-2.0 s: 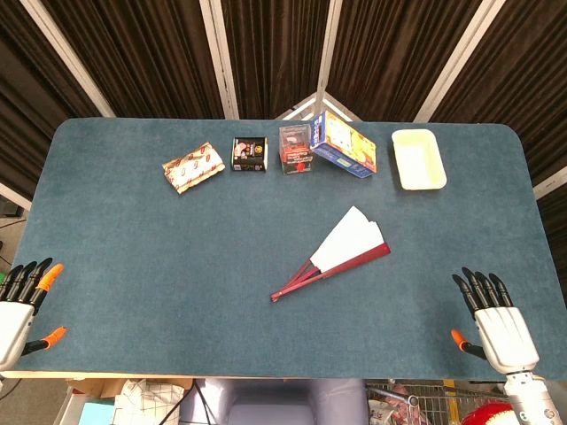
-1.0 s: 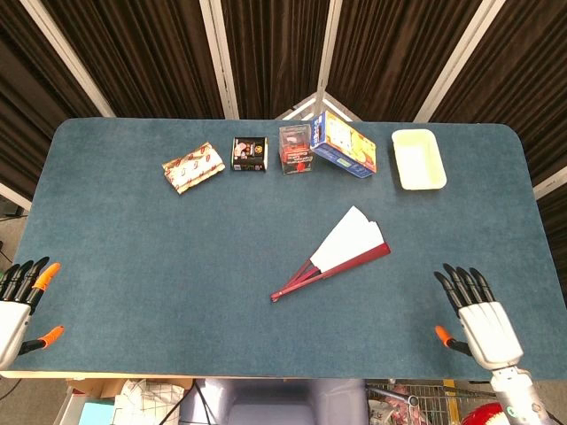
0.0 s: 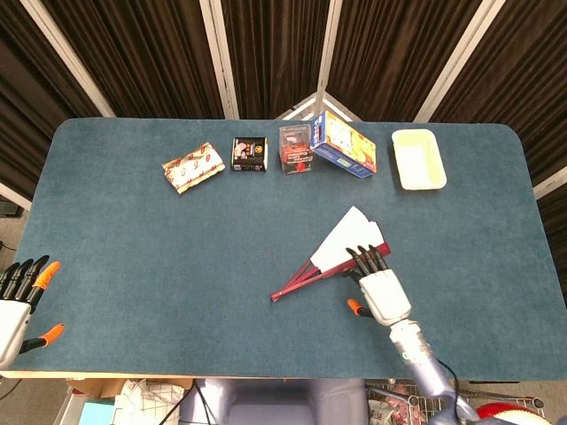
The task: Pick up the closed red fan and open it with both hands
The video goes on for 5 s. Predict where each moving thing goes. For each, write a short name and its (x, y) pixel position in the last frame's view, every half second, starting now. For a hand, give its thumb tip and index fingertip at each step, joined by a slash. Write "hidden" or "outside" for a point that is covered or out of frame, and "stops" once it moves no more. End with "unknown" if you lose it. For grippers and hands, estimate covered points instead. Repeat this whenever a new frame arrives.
red and white folding fan: (340, 251) (340, 251) (340, 251) (340, 251) (340, 251) (332, 252) (314, 242) (304, 227) (296, 229) (287, 230) (271, 241)
left robot hand: (63, 325)/(60, 262) (63, 324)/(59, 261) (63, 323)/(59, 260) (63, 323)/(58, 260) (64, 323)/(60, 260) (64, 322)/(59, 259) (66, 313)/(59, 249) (87, 273)/(82, 208) (140, 241)/(145, 189) (196, 231)/(204, 194) (231, 234)/(241, 201)
right robot hand: (348, 300)/(344, 274) (323, 296)/(319, 274) (316, 290)/(314, 272) (311, 287)/(311, 275) (308, 283)/(310, 272) (300, 268)/(304, 259) (299, 235)/(303, 229) (292, 222)/(295, 216) (282, 223)/(285, 218) (276, 225)/(279, 220) (263, 234)/(267, 228)

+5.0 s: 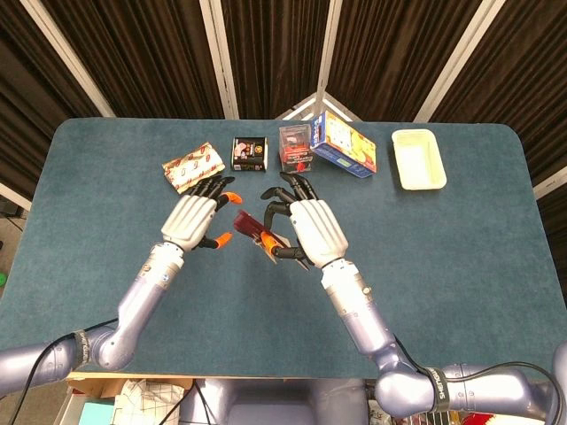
red and white folding fan: (271, 241) (261, 243) (259, 240) (265, 230) (286, 215) (298, 210) (305, 217) (310, 234) (336, 251) (358, 265) (379, 273)
left robot hand: (231, 234)/(241, 201) (241, 243)/(253, 216) (242, 243)/(244, 227) (223, 236)/(220, 227) (191, 225)/(188, 216) (184, 226)/(181, 216) (190, 230)/(186, 222) (191, 242)/(187, 233) (184, 254)/(184, 236) (160, 282)/(169, 228) (124, 313)/(134, 250)
right robot hand: (263, 234)/(267, 228) (257, 238)/(262, 231) (265, 236)/(269, 228) (289, 234)/(293, 222) (327, 220)/(331, 213) (349, 220)/(353, 212) (363, 225)/(366, 218) (374, 245)/(375, 236) (387, 272)/(380, 247) (413, 301)/(395, 250) (440, 310)/(418, 263)

